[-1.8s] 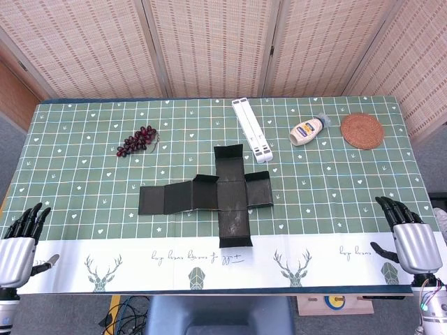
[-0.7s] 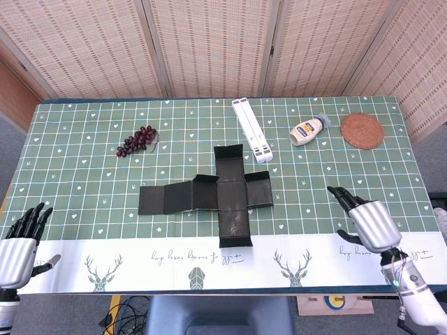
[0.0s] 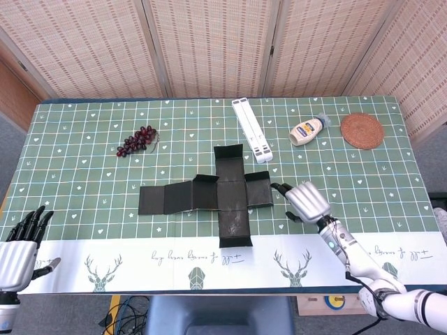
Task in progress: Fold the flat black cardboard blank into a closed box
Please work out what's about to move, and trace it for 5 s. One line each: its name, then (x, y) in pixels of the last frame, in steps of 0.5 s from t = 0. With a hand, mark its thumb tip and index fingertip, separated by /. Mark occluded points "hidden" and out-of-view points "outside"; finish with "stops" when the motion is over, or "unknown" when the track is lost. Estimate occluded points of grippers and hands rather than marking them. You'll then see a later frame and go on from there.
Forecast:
black cardboard box blank: (214, 196) (212, 197) (209, 203) (205, 211) (205, 211) (211, 203) (216, 195) (216, 195) (202, 202) (191, 206) (186, 207)
left robot hand: (59, 259)/(53, 211) (59, 260)/(54, 212) (59, 260)/(54, 213) (59, 260)/(54, 213) (53, 264)/(45, 217) (49, 267)/(41, 219) (54, 266)/(47, 219) (62, 264)/(58, 217) (61, 265)/(57, 219) stops
right robot hand: (286, 213)/(271, 185) (268, 219)/(254, 197) (247, 230)/(232, 212) (226, 238)/(205, 222) (203, 228)/(185, 215) (189, 208)/(174, 194) (222, 199)/(208, 182) (268, 211)/(252, 194) (245, 234)/(228, 220) (217, 240)/(192, 219) (214, 214)/(188, 189)

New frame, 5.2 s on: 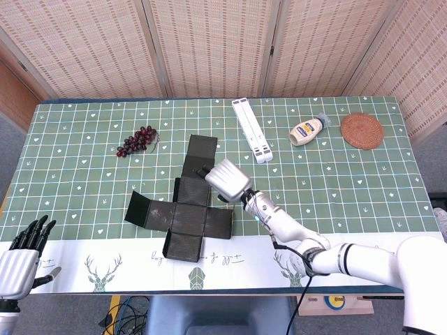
black cardboard box blank: (186, 207) (186, 207) (193, 207) (196, 207) (196, 207) (197, 203) (202, 189) (216, 195) stops
left robot hand: (60, 268)/(55, 221) (57, 271)/(52, 223) (59, 271)/(53, 224) (59, 272)/(54, 225) (58, 272)/(53, 225) (56, 273)/(50, 226) (54, 274)/(48, 227) (58, 272)/(52, 225) (63, 270)/(59, 223) stops
right robot hand: (219, 197)/(194, 171) (207, 200)/(186, 177) (216, 210)/(198, 188) (224, 211)/(205, 189) (222, 215)/(205, 194) (213, 220)/(197, 202) (204, 221)/(191, 205) (226, 222)/(211, 203) (251, 218)/(228, 183) (261, 213)/(241, 175) (256, 211)/(240, 174)

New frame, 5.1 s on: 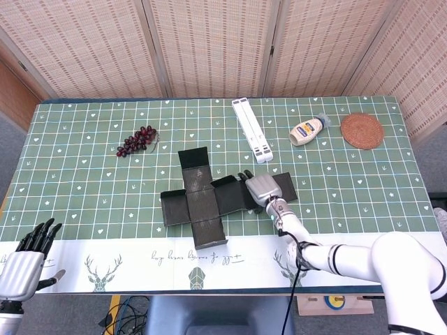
black cardboard box blank: (218, 198) (215, 199) (211, 201) (209, 203) (208, 204) (207, 204) (209, 204) (213, 204) (212, 209) (210, 212) (209, 217)
left robot hand: (64, 271)/(61, 224) (67, 265)/(64, 218) (94, 239)/(100, 198) (123, 222)/(135, 185) (142, 219)/(157, 182) (152, 219)/(166, 180) (168, 230)/(179, 183) (186, 234)/(192, 188) (191, 235)/(195, 187) (196, 244)/(203, 195) (198, 249)/(201, 201)
right robot hand: (254, 211)/(239, 174) (248, 210)/(235, 177) (244, 211)/(230, 178) (242, 212)/(226, 179) (241, 212)/(225, 180) (240, 212)/(224, 180) (237, 212)/(220, 181) (230, 213)/(209, 185) (227, 216)/(205, 191) (225, 218)/(202, 195) (221, 223)/(198, 202)

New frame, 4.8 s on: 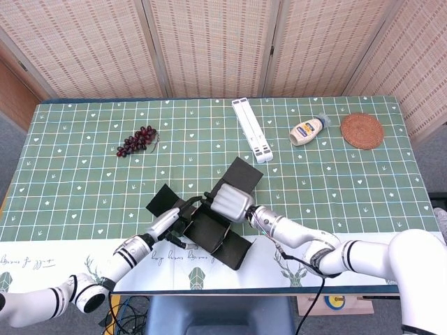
black cardboard box blank: (210, 214) (208, 221) (207, 224) (208, 225) (211, 221) (213, 222) (213, 228) (213, 228) (210, 224) (199, 214) (185, 199)
left robot hand: (198, 246)/(203, 198) (198, 253)/(200, 206) (199, 257)/(195, 212) (200, 259)/(195, 217) (196, 257)/(195, 213) (194, 255)/(195, 213) (198, 259)/(195, 218) (198, 261)/(195, 221) (194, 255)/(190, 216) (184, 248)/(178, 209) (172, 236)/(164, 198)
right robot hand: (223, 221)/(200, 200) (219, 227)/(195, 206) (215, 228)/(190, 209) (213, 228)/(187, 209) (214, 226)/(182, 204) (220, 228)/(185, 202) (217, 234)/(180, 209) (216, 235)/(177, 210) (225, 231)/(187, 204) (239, 218)/(206, 187) (259, 222)/(231, 190)

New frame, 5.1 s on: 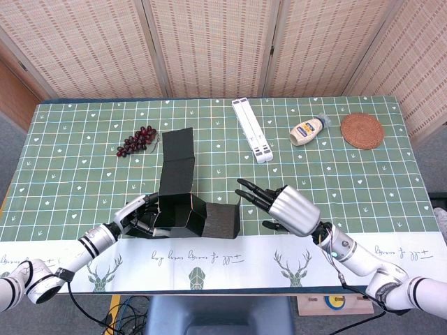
black cardboard box blank: (182, 196) (177, 192) (177, 194) (177, 198) (187, 205) (192, 208) (195, 209) (196, 210) stops
left robot hand: (169, 233)/(161, 196) (167, 230)/(159, 192) (165, 235)/(159, 195) (170, 239)/(165, 199) (180, 248)/(178, 207) (185, 250)/(184, 208) (187, 251)/(187, 209) (189, 252)/(189, 210) stops
right robot hand: (263, 223)/(235, 191) (245, 223)/(219, 194) (221, 223)/(193, 195) (206, 232)/(177, 208) (202, 241)/(176, 222) (204, 244)/(181, 226) (205, 246)/(186, 230) (208, 250)/(191, 236) (210, 253)/(196, 240) (210, 254)/(199, 244) (209, 254)/(199, 245)

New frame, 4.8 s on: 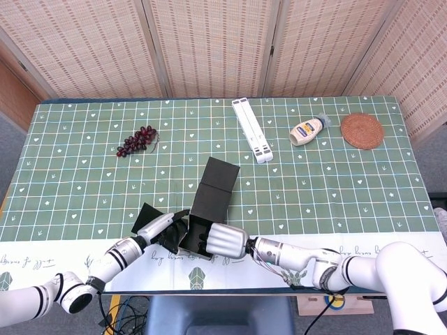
black cardboard box blank: (197, 212) (197, 213) (197, 213) (198, 214) (199, 214) (200, 214) (200, 214) (200, 215) (197, 216) (181, 212) (173, 212)
left robot hand: (189, 254)/(190, 211) (189, 255)/(190, 212) (189, 256)/(190, 213) (190, 256)/(191, 213) (191, 255)/(192, 213) (191, 256)/(193, 213) (189, 256)/(194, 209) (184, 252)/(190, 203) (170, 242)/(171, 191) (159, 241)/(158, 190) (155, 241)/(153, 189)
right robot hand: (209, 254)/(199, 245) (208, 255)/(200, 246) (209, 255)/(201, 247) (211, 255)/(204, 246) (214, 254)/(206, 245) (216, 252)/(199, 242) (224, 246)/(198, 232) (244, 240)/(217, 224) (254, 240)/(228, 223) (233, 227)/(210, 210) (229, 234)/(209, 204)

